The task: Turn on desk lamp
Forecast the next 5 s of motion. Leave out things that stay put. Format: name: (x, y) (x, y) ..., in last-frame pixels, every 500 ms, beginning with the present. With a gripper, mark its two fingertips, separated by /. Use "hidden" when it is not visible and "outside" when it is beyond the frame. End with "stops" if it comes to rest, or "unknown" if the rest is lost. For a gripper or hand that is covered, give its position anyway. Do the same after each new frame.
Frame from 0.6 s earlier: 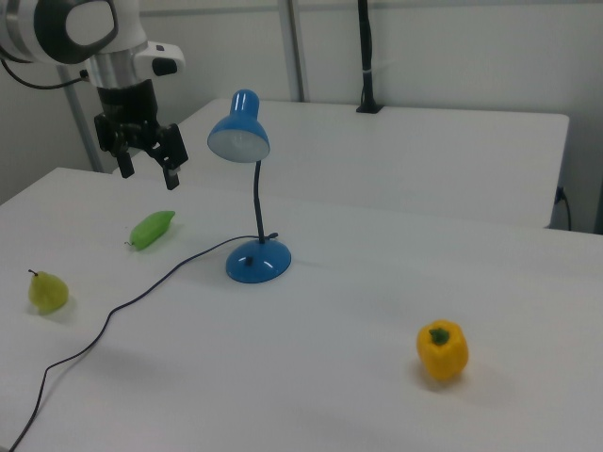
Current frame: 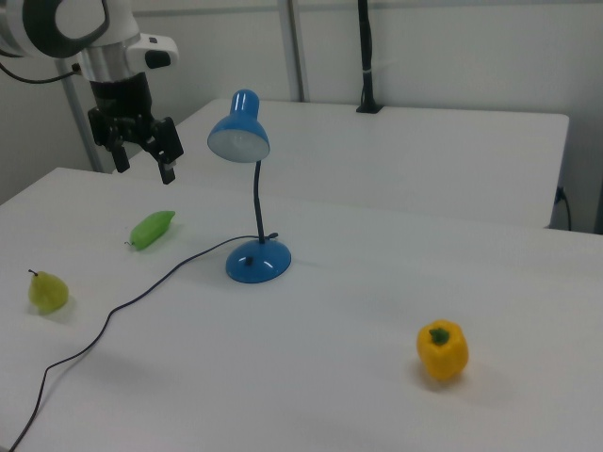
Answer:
black two-finger gripper: (122, 170)/(169, 182) (131, 176)/(161, 182) (140, 181)/(153, 183) (152, 188)/(156, 188) (167, 199)/(172, 199) (183, 209)/(188, 209) (211, 218)/(216, 217) (230, 228)/(234, 227) (239, 240)/(243, 239) (244, 248)/(248, 247) (246, 255)/(250, 254)

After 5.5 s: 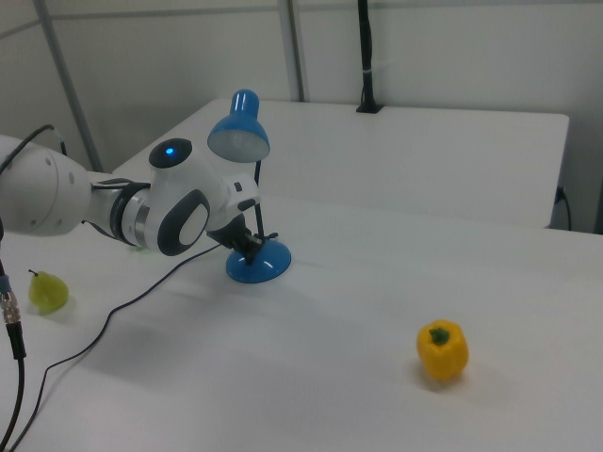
black two-finger gripper: (248, 261)/(252, 260) (248, 261)/(252, 260) (249, 262)/(252, 261) (231, 259)/(236, 258) (191, 263)/(202, 265) (149, 249)/(173, 257) (118, 213)/(157, 226) (114, 190)/(159, 203) (121, 172)/(168, 183) (125, 168)/(174, 177) (126, 169)/(176, 177)

